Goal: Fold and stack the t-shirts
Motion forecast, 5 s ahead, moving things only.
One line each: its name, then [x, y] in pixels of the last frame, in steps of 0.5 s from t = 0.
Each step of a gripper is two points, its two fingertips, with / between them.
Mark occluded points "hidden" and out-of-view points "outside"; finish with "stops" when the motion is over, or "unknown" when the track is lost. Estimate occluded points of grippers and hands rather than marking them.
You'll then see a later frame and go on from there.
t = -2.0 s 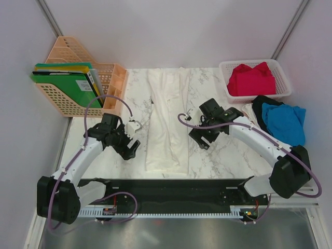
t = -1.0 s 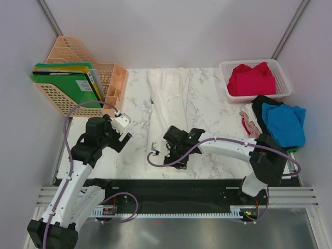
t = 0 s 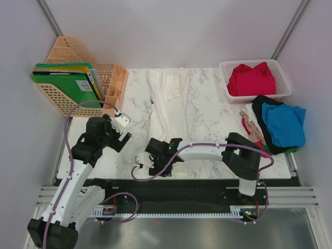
robot's left gripper: [110, 127]/[124, 139] [110, 127]/[124, 139] [110, 128]/[124, 140] [101, 125]/[118, 135] [88, 120]/[107, 127] [84, 119]/[104, 124] [85, 120]/[104, 126] stops
robot's right gripper: [163, 176]/[162, 167] [157, 169]/[157, 167] [154, 173]/[153, 165] [150, 173]/[149, 163] [148, 167]/[147, 167] [144, 171]/[144, 171] [145, 179]/[144, 165] [155, 173]/[154, 163] [161, 169]/[161, 159] [160, 165]/[160, 165] [150, 162]/[150, 162]

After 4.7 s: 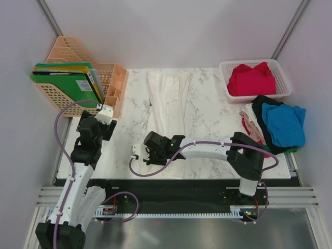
robot's left gripper: [86, 121]/[105, 126] [86, 121]/[105, 126] [86, 121]/[105, 127] [90, 122]/[108, 128] [107, 132]/[122, 141] [120, 133]/[132, 143] [119, 139]/[131, 149] [117, 141]/[129, 151] [115, 143]/[128, 153] stops
robot's right gripper: [154, 162]/[154, 162] [150, 168]/[150, 165] [162, 172]/[162, 160] [176, 120]/[186, 107] [183, 121]/[192, 112] [177, 90]/[185, 83] [180, 89]/[190, 85] [174, 83]/[182, 82] [173, 88]/[180, 87] [174, 89]/[180, 88] [177, 91]/[177, 91]

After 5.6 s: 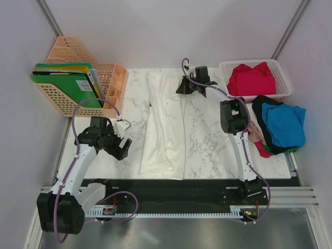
robot's left gripper: [114, 145]/[127, 155] [114, 145]/[127, 155] [115, 145]/[127, 155] [115, 145]/[127, 155] [115, 145]/[127, 155] [122, 142]/[133, 154] [90, 125]/[109, 132] [69, 134]/[89, 135] stops
robot's right gripper: [177, 92]/[177, 92] [177, 87]/[177, 87] [181, 83]/[181, 83] [186, 92]/[192, 91] [194, 99]/[204, 94] [218, 133]/[229, 118] [190, 160]/[193, 143] [159, 182]/[157, 163] [160, 184]/[158, 166] [163, 178]/[162, 173] [162, 177]/[162, 177]

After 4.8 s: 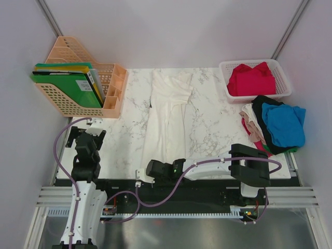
white t-shirt: [167, 125] [167, 120] [168, 114] [169, 110] stops
robot's left gripper: [71, 134]/[90, 136] [72, 135]/[91, 137] [74, 135]/[93, 138] [75, 136]/[95, 139] [76, 136]/[95, 139] [77, 136]/[96, 140] [77, 137]/[96, 141] [78, 137]/[97, 141] stops
robot's right gripper: [162, 178]/[162, 175] [162, 172]/[162, 172] [157, 141]/[157, 141] [161, 123]/[161, 123] [165, 119]/[165, 119] [170, 120]/[170, 120] [171, 121]/[171, 121] [169, 116]/[169, 116] [168, 115]/[168, 115] [170, 120]/[175, 107] [165, 130]/[172, 114]

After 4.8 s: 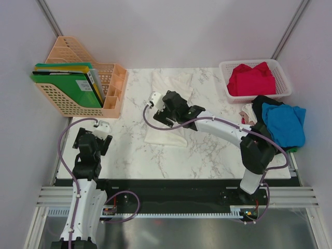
robot's right gripper: [167, 118]/[175, 103] [170, 143]/[176, 129] [170, 137]/[176, 124] [165, 134]/[172, 121] [167, 134]/[170, 127] [171, 126]/[171, 126] [178, 121]/[186, 109] [185, 118]/[195, 107] [169, 153]/[173, 136] [173, 160]/[176, 143] [168, 149]/[171, 134]

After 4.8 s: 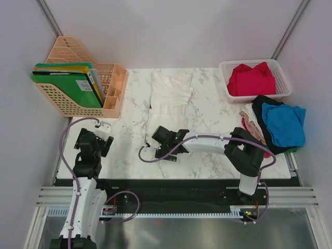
white t-shirt: [169, 109] [169, 109] [169, 109] [169, 121] [169, 135] [168, 132] [168, 120] [167, 119] [167, 113] [169, 111] [169, 110]
robot's right gripper: [172, 155]/[174, 139] [167, 142]/[168, 138] [167, 143]/[169, 135] [168, 155]/[168, 155] [170, 174]/[170, 174] [166, 155]/[166, 155] [163, 117]/[163, 117] [166, 105]/[166, 105] [168, 94]/[168, 94] [174, 93]/[174, 93] [176, 92]/[176, 92]

